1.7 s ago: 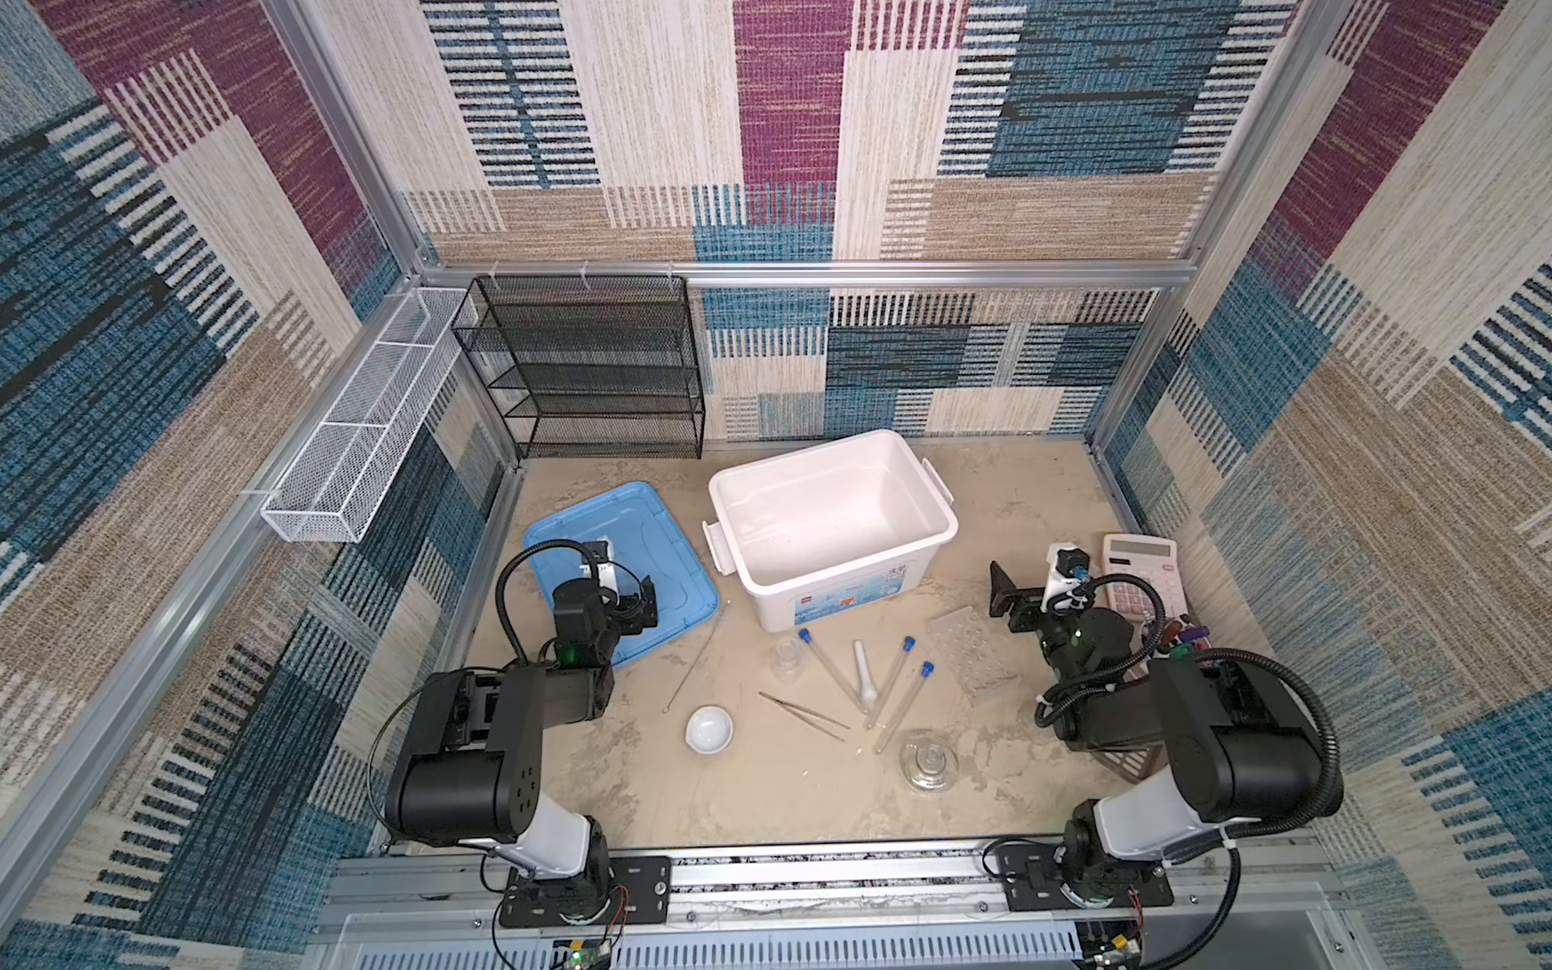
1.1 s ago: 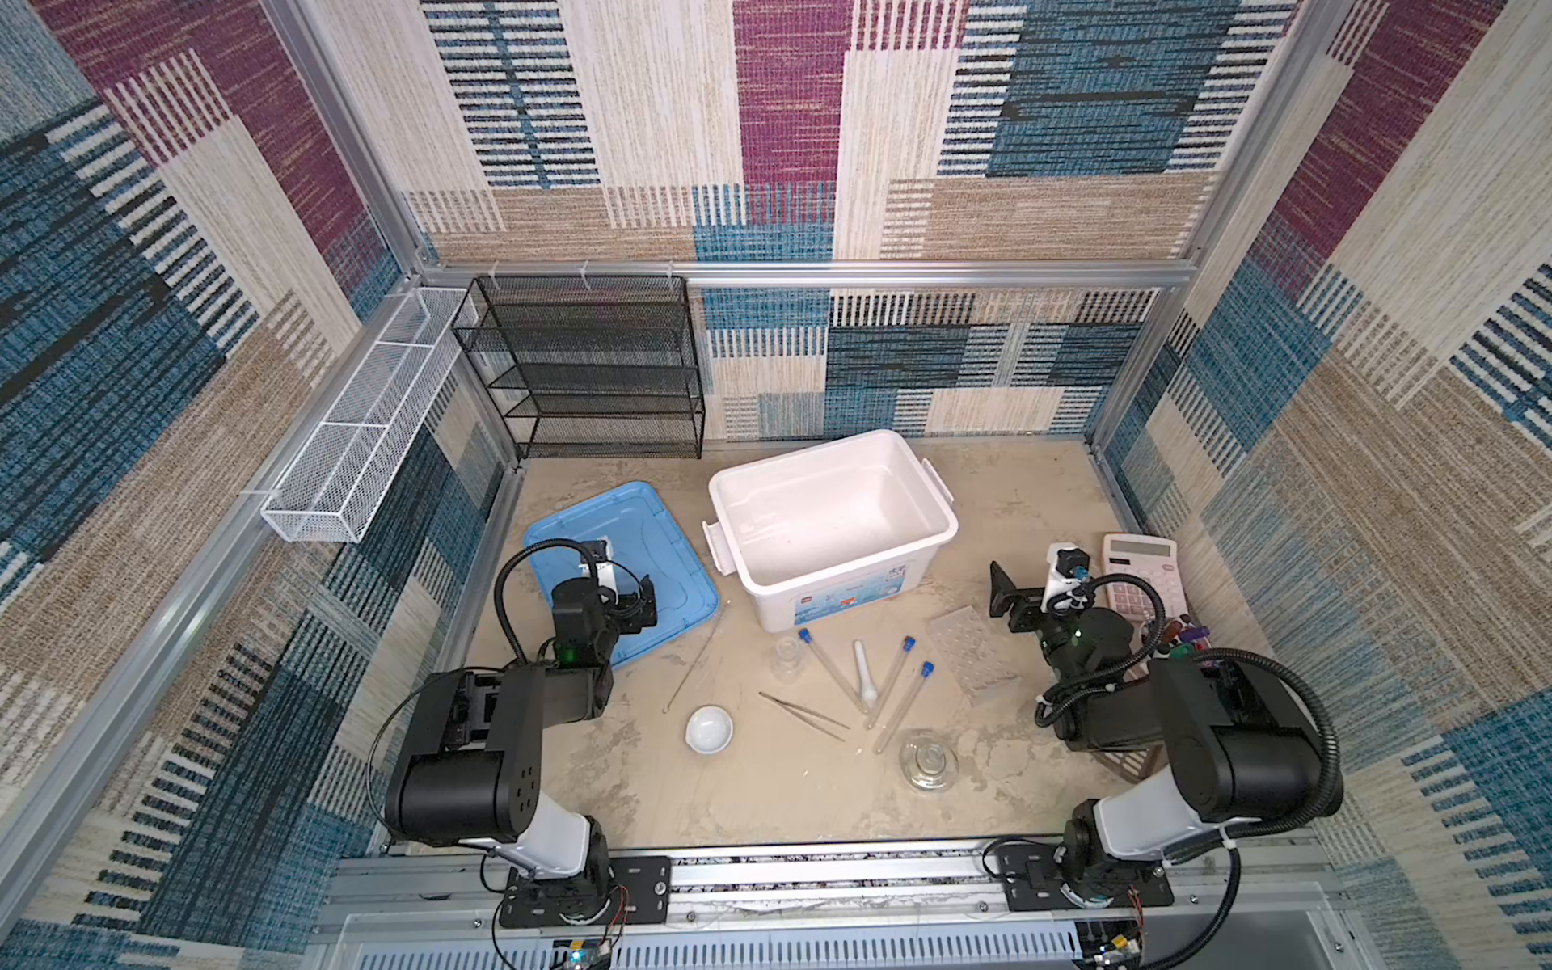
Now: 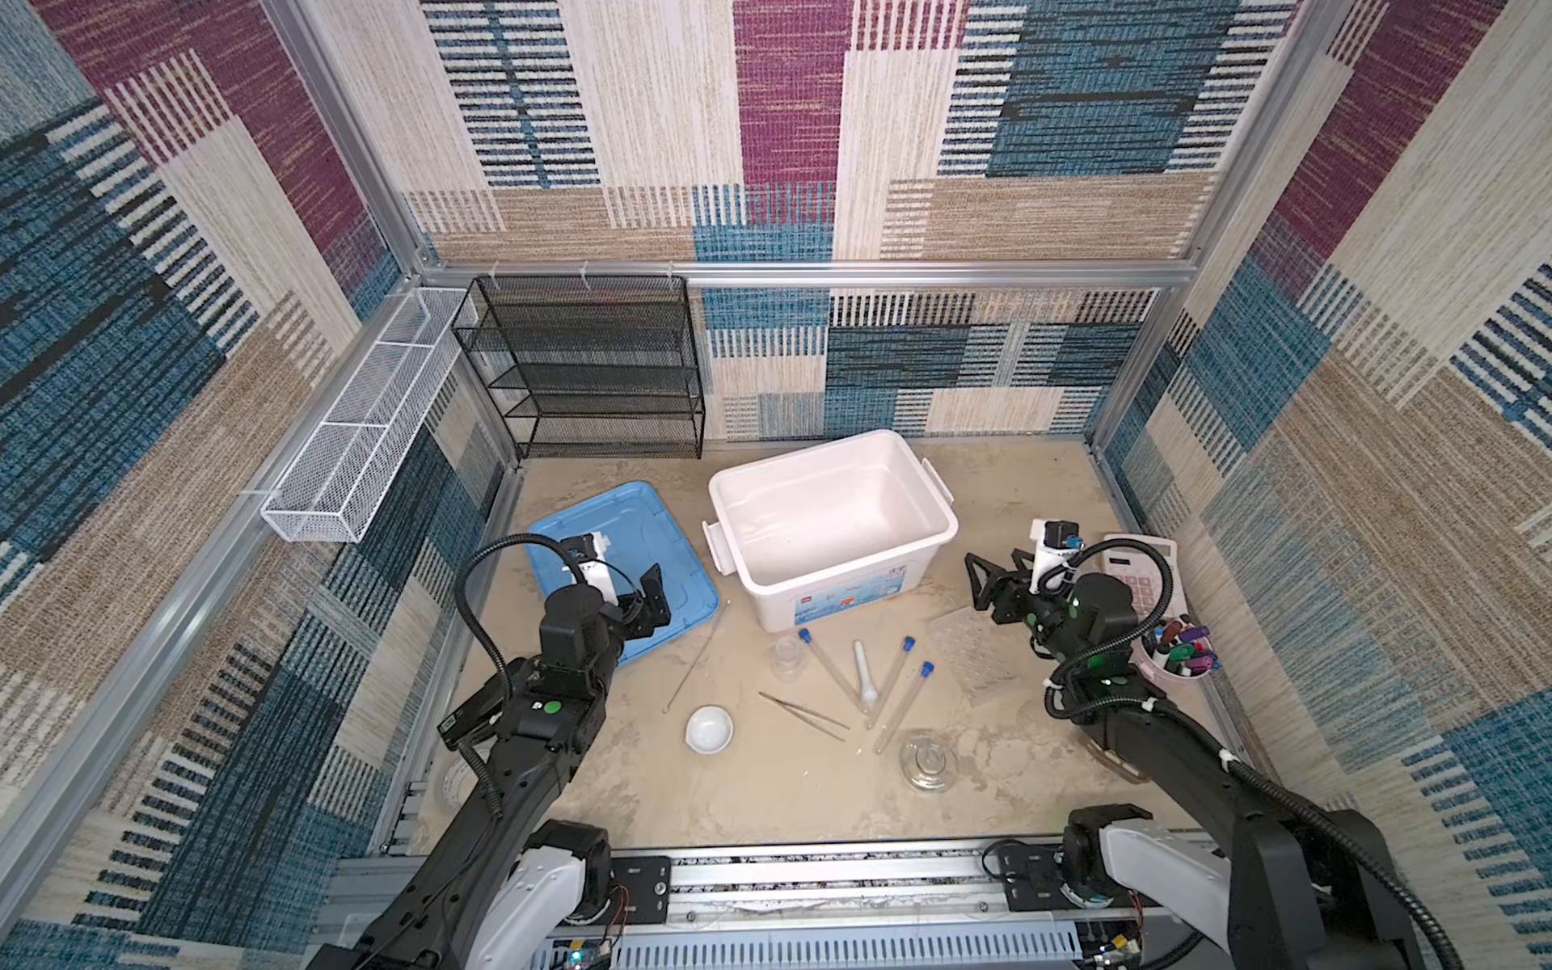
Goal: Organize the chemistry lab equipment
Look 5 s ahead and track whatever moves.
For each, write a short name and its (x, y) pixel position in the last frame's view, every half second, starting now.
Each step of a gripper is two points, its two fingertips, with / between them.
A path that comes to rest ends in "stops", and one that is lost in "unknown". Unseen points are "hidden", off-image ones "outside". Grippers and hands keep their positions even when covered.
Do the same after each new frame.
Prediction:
blue-capped test tube: (832, 669) (832, 669) (832, 669) (832, 669) (832, 669) (832, 669) (832, 669) (832, 669) (833, 659) (841, 643) (844, 630)
robot's left gripper: (594, 578)/(655, 568) (620, 608)/(680, 603) (635, 634)/(693, 629) (635, 642)/(694, 637) (633, 644)/(692, 638) (628, 646)/(688, 639) (623, 645)/(683, 638) (622, 646)/(682, 638) (622, 643)/(681, 635) (642, 636)/(700, 631) (680, 644)/(734, 646)
robot's right gripper: (967, 557)/(1011, 553) (905, 597)/(937, 586) (846, 644)/(875, 626) (823, 663)/(847, 645) (823, 671)/(844, 655) (828, 677)/(846, 663) (828, 674)/(841, 663) (832, 671)/(840, 664) (828, 668)/(836, 663) (837, 653)/(845, 648) (839, 635)/(847, 631)

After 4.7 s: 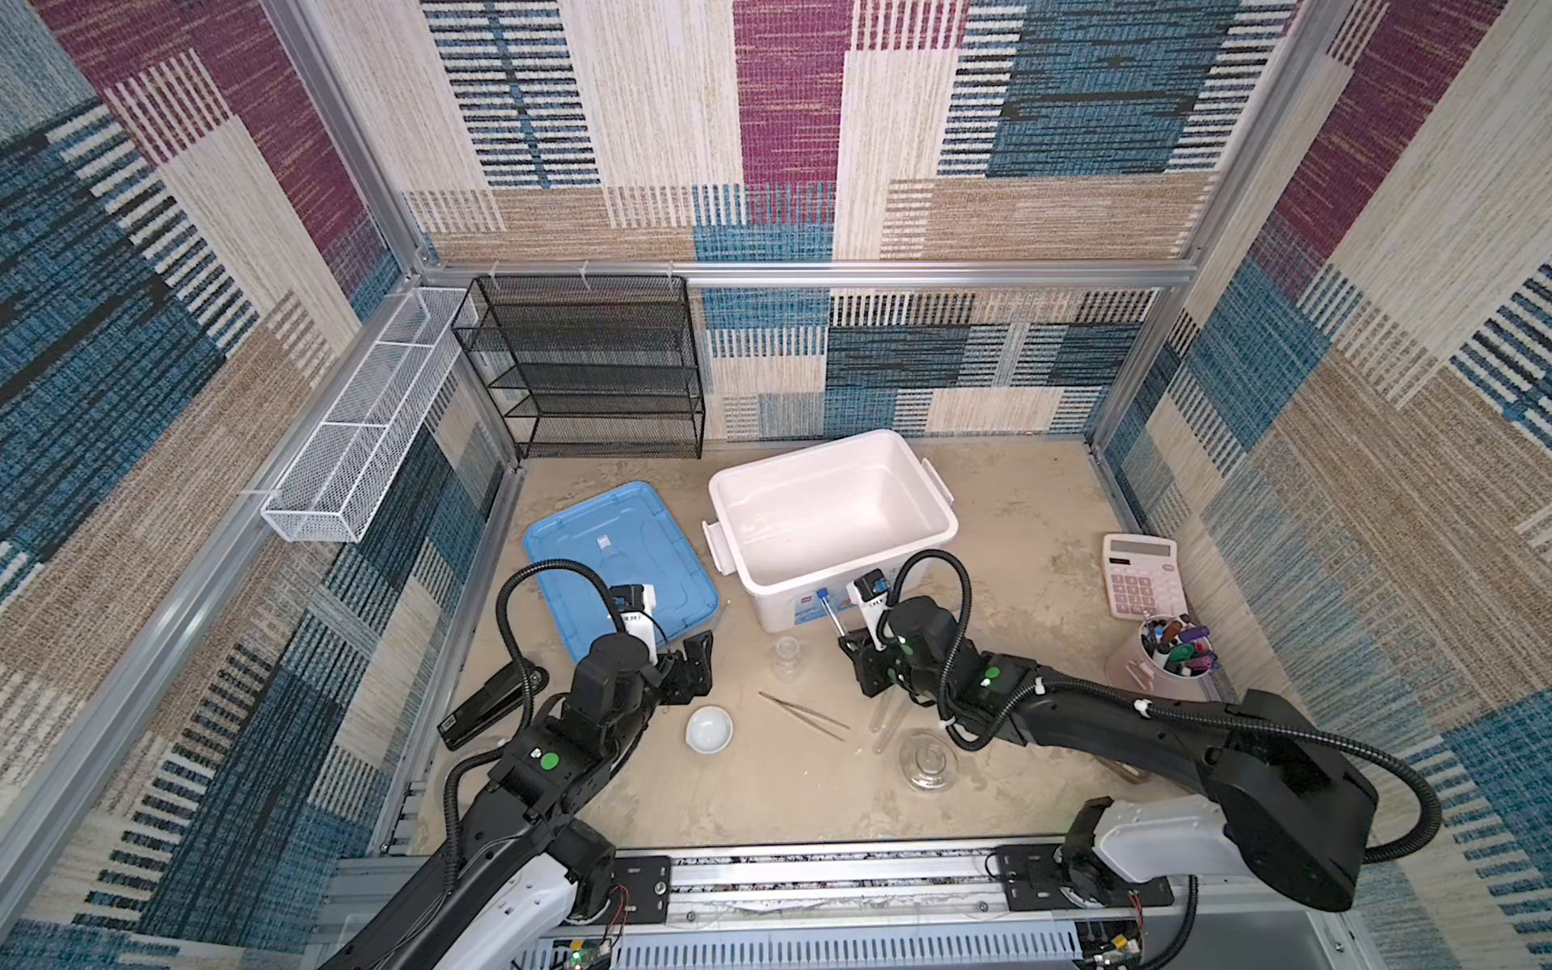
blue-capped test tube: (846, 635) (846, 626) (854, 615) (856, 613) (856, 612) (856, 614) (856, 614) (854, 616) (846, 681) (841, 715) (854, 715)
robot's left gripper: (654, 638)/(710, 635) (708, 648)/(760, 654) (776, 651)/(823, 663) (821, 650)/(863, 663) (831, 643)/(867, 654) (836, 641)/(870, 651) (844, 641)/(868, 647) (847, 641)/(866, 646) (841, 645)/(858, 649) (835, 648)/(857, 654) (829, 682)/(854, 688)
robot's right gripper: (840, 643)/(848, 639) (839, 628)/(847, 624) (851, 622)/(858, 618) (849, 618)/(856, 614) (845, 619)/(852, 615) (846, 619)/(852, 616) (846, 619)/(853, 616) (848, 617)/(855, 614) (849, 617)/(858, 614) (859, 616)/(877, 613) (866, 627)/(895, 626)

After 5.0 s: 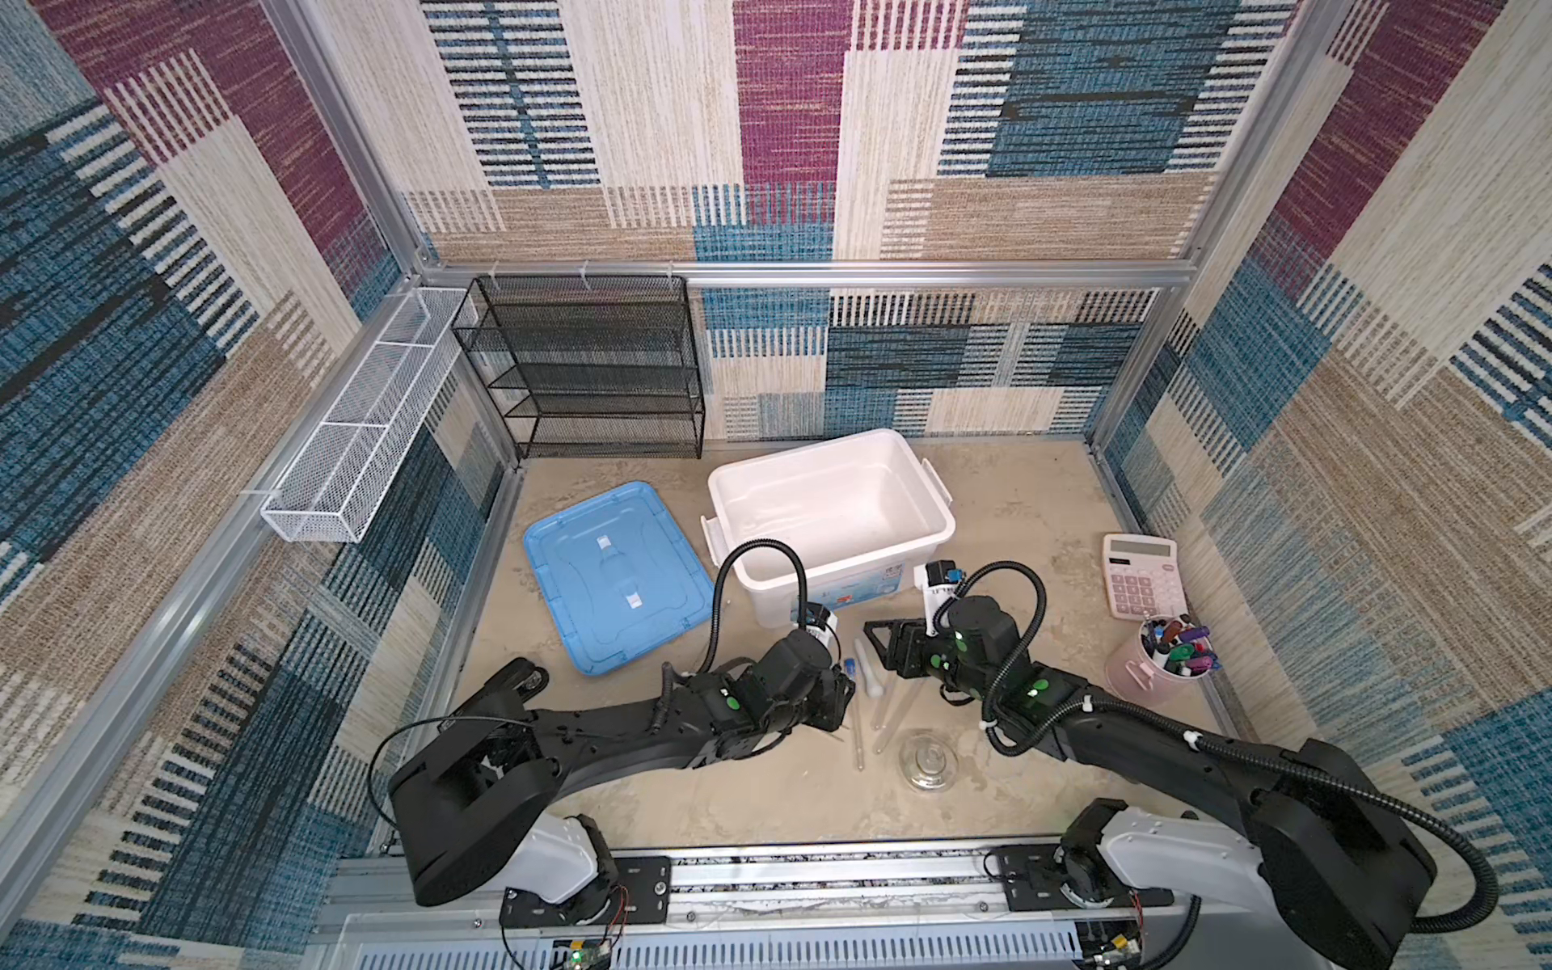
blue-capped test tube: (854, 715) (855, 716) (856, 717) (853, 716) (847, 713) (858, 684) (863, 662) stops
robot's left gripper: (829, 682)/(854, 688) (841, 702)/(866, 708) (843, 709)/(862, 713) (842, 713)/(857, 717) (845, 712)/(854, 714) (850, 687)/(859, 689) (851, 668)/(860, 671) (858, 658)/(866, 662) stops
robot's right gripper: (866, 627)/(895, 626) (872, 618)/(905, 618) (890, 610)/(931, 612) (897, 611)/(937, 612) (901, 611)/(942, 613) (889, 625)/(921, 623) (874, 622)/(896, 618) (865, 620)/(881, 617) stops

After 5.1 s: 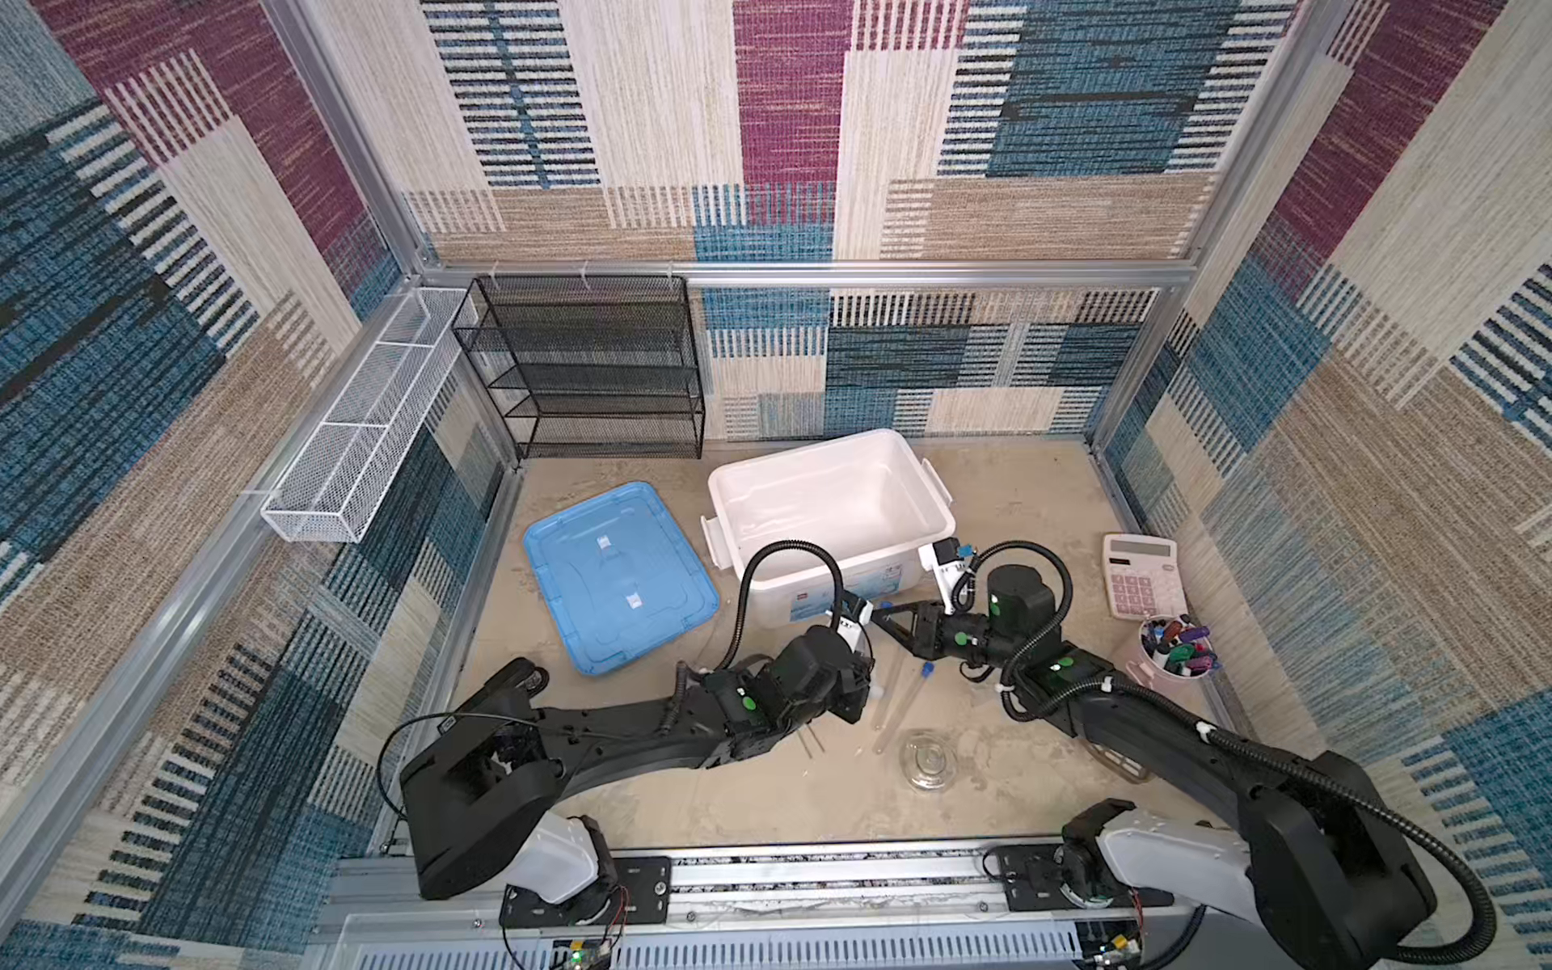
blue-capped test tube: (871, 655) (919, 638) (968, 620) (986, 616) (984, 618) (979, 618) (975, 617) (971, 616) (968, 616) stops
robot's left gripper: (859, 656)/(873, 663) (828, 649)/(867, 667) (829, 659)/(868, 677) (838, 667)/(874, 685) (834, 668)/(873, 686) (828, 668)/(873, 689) stops
robot's right gripper: (873, 615)/(878, 615) (912, 583)/(919, 582) (960, 571)/(970, 570) (976, 576)/(987, 576) (972, 575)/(983, 574) (965, 578)/(976, 576) (964, 577)/(975, 576) (961, 576)/(972, 574) (958, 577)/(969, 575) stops

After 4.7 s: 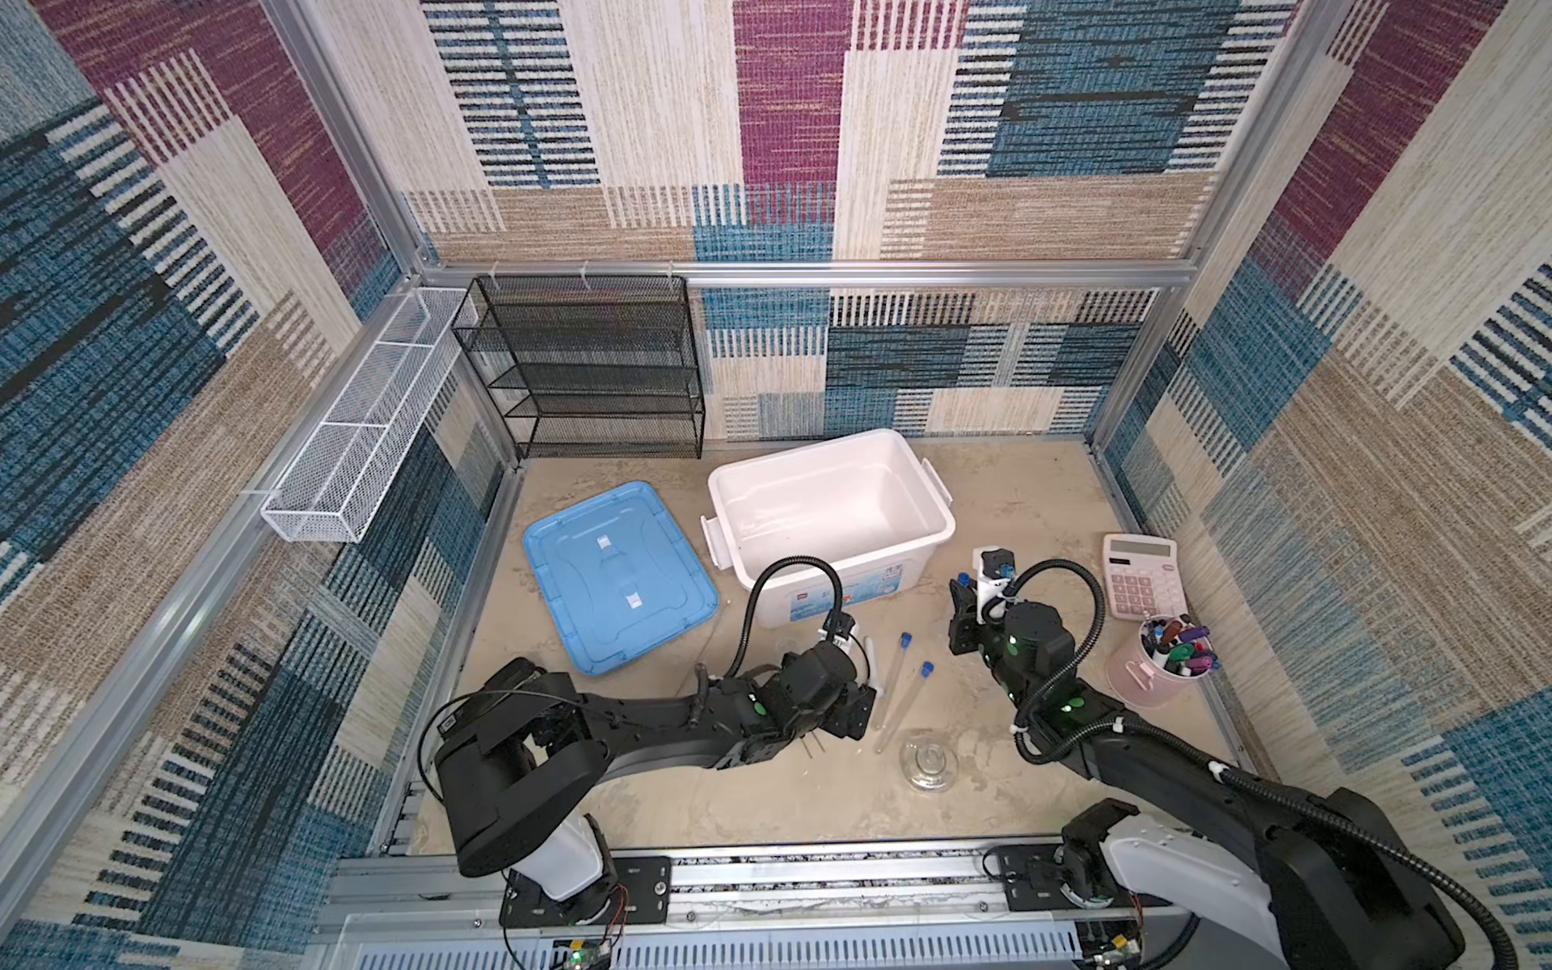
white pestle: (868, 669) (868, 669) (868, 669) hidden hidden hidden hidden hidden hidden (808, 694) (808, 694)
robot's left gripper: (821, 671)/(873, 695) (822, 671)/(873, 695) (823, 671)/(873, 695) (853, 675)/(891, 695) (878, 674)/(907, 690) (894, 676)/(915, 687) (890, 680)/(908, 689) (868, 680)/(882, 688) (857, 682)/(874, 691) (866, 680)/(880, 688) (880, 679)/(890, 684)
robot's right gripper: (952, 584)/(962, 582) (950, 584)/(961, 582) (942, 585)/(968, 580) (937, 576)/(981, 569) (941, 571)/(996, 566) (953, 570)/(1010, 568) (955, 573)/(1012, 570) stops

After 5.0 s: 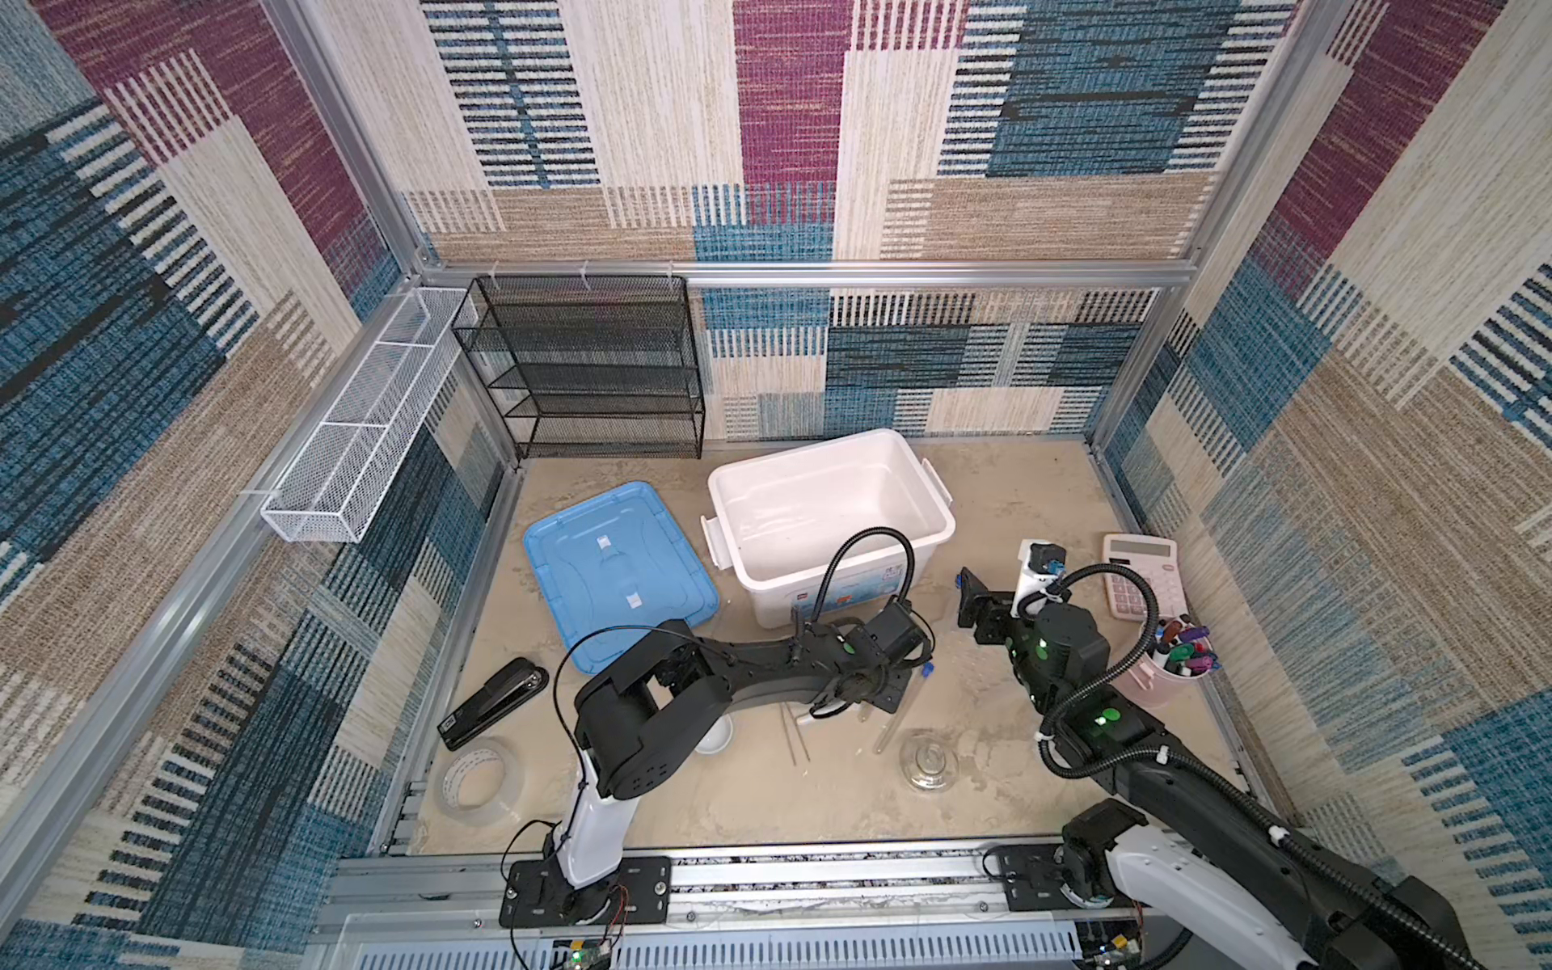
blue-capped test tube: (885, 681) (885, 681) (883, 677) (875, 662) (872, 643) (868, 635) (868, 633) (868, 633) (876, 634) (906, 636) (953, 638)
robot's left gripper: (880, 679)/(890, 684) (883, 682)/(892, 686) (878, 675)/(886, 679) (873, 670)/(881, 674) (870, 655)/(878, 660) (871, 642)/(879, 648) (875, 639)/(882, 645) (875, 639)/(883, 645) (877, 639)/(885, 645) (856, 629)/(890, 655) (850, 630)/(887, 656)
robot's right gripper: (965, 571)/(1023, 573) (966, 573)/(1023, 575) (948, 586)/(999, 583) (931, 589)/(975, 583) (908, 590)/(942, 585) (893, 596)/(917, 593) (885, 599)/(899, 597) (886, 599)/(897, 598) (890, 598)/(897, 597) (908, 600)/(915, 599) (959, 603)/(969, 604)

